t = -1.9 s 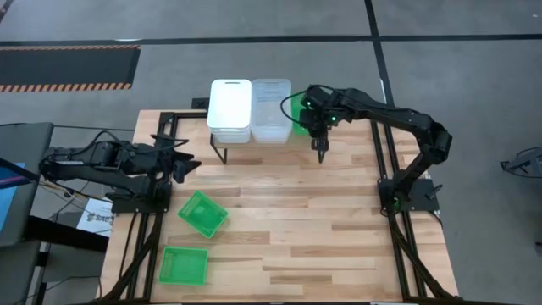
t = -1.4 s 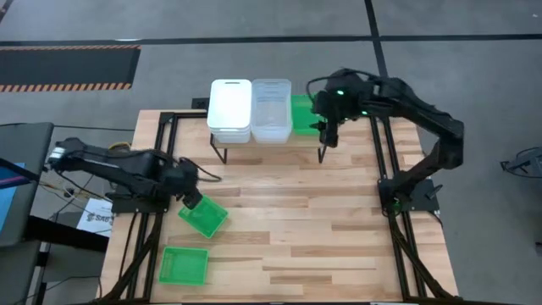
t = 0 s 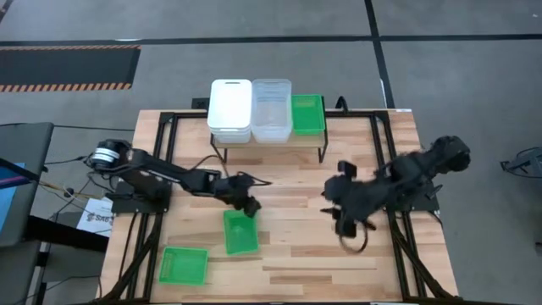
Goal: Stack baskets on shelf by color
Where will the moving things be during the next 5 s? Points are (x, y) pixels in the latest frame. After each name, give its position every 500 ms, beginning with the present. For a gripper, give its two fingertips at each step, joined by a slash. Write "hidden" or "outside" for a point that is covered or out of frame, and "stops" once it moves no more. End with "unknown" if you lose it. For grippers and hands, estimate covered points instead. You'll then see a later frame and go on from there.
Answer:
green plastic basket: (240, 231) (240, 231) (240, 231) (240, 231) (240, 231) (243, 230) (257, 188) (296, 118) (315, 88) (310, 96) (310, 102)
robot's left gripper: (259, 206)/(261, 207) (251, 186)/(254, 194) (183, 107)/(184, 114) (195, 208)/(190, 220) (200, 240)/(196, 254) (199, 224)/(197, 238) (199, 205)/(199, 218) (193, 171)/(193, 181) (183, 154)/(184, 164) (175, 142)/(175, 151) (174, 140)/(175, 149)
robot's right gripper: (321, 211)/(322, 195) (298, 241)/(299, 224) (268, 136)/(279, 119) (247, 229)/(250, 212) (245, 261)/(245, 246) (251, 253)/(250, 241) (258, 239)/(258, 239) (299, 136)/(299, 136) (314, 116)/(314, 116) (307, 119)/(307, 119) (313, 124)/(313, 122)

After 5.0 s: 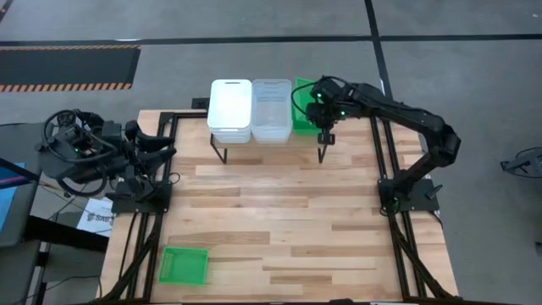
green plastic basket: (310, 102) (311, 104) (309, 109) stops
green plastic basket: (184, 265) (184, 265) (184, 265) (184, 265) (184, 265) (184, 265) (199, 252) (224, 231) (248, 209) (260, 207) (256, 207)
robot's left gripper: (174, 140)/(175, 149) (174, 140)/(175, 149) (174, 140)/(175, 149) (186, 175)/(185, 184) (182, 249)/(184, 261) (185, 252)/(186, 262) (188, 250)/(188, 257) (208, 235)/(208, 235) (246, 201)/(246, 201) (250, 200)/(253, 201) (245, 201)/(252, 203)
robot's right gripper: (313, 124)/(313, 122) (313, 127)/(313, 122) (311, 128)/(311, 119) (313, 123)/(315, 110) (310, 138)/(310, 124) (309, 152)/(308, 137) (315, 163)/(314, 149) (318, 184)/(317, 170) (319, 199)/(321, 184) (309, 217)/(310, 203) (279, 215)/(283, 201)

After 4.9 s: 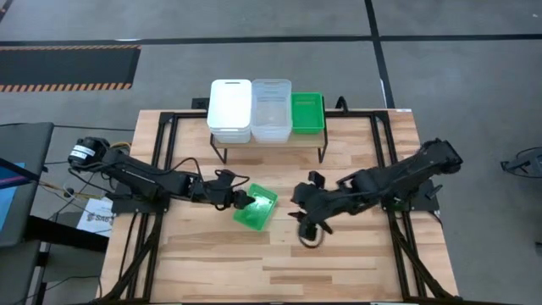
green plastic basket: (256, 207) (256, 207) (249, 204) (236, 199) (229, 197) (234, 193) (244, 207) (293, 158) (313, 112) (315, 90) (309, 93)
robot's left gripper: (248, 197)/(255, 199) (224, 194)/(231, 195) (219, 192)/(225, 195) (218, 198)/(224, 202) (213, 198)/(221, 202) (212, 197)/(220, 202) (212, 198)/(219, 202) (209, 183)/(212, 185) (209, 176)/(212, 178) stops
robot's right gripper: (289, 213)/(292, 200) (252, 238)/(254, 224) (250, 235)/(253, 223) (239, 228)/(244, 216) (224, 217)/(227, 205) (231, 222)/(233, 211) (241, 223)/(241, 222) (295, 193)/(295, 193) (330, 114)/(330, 114) (318, 105)/(318, 105) (313, 113)/(313, 113)

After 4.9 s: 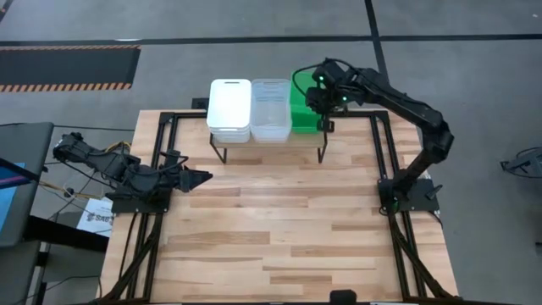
green plastic basket: (309, 92) (310, 97) (310, 102) (310, 103) (309, 104) (308, 108) stops
robot's left gripper: (209, 173)/(212, 175) (209, 171)/(212, 173) (208, 170)/(212, 171) (208, 170)/(212, 171) (208, 169)/(212, 171) (208, 169)/(211, 170) (207, 169)/(211, 170) (207, 166)/(209, 167) (201, 157)/(199, 158) (196, 152)/(194, 162) (184, 153)/(180, 163)
robot's right gripper: (312, 110)/(312, 110) (315, 118)/(315, 117) (318, 120)/(318, 118) (318, 123)/(318, 121) (316, 125)/(316, 122) (315, 124)/(315, 122) (316, 124)/(316, 117) (320, 114)/(323, 102) (356, 123)/(360, 112) (349, 162)/(348, 152) (364, 165)/(362, 154)

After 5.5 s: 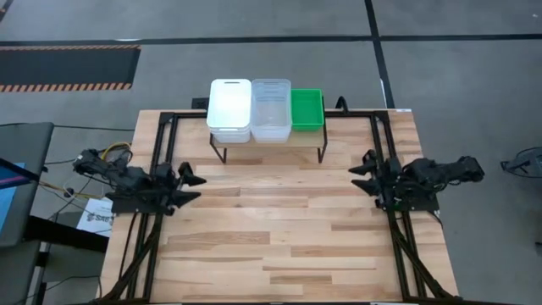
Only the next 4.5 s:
robot's right gripper: (351, 180)/(348, 169) (342, 185)/(340, 174) stops

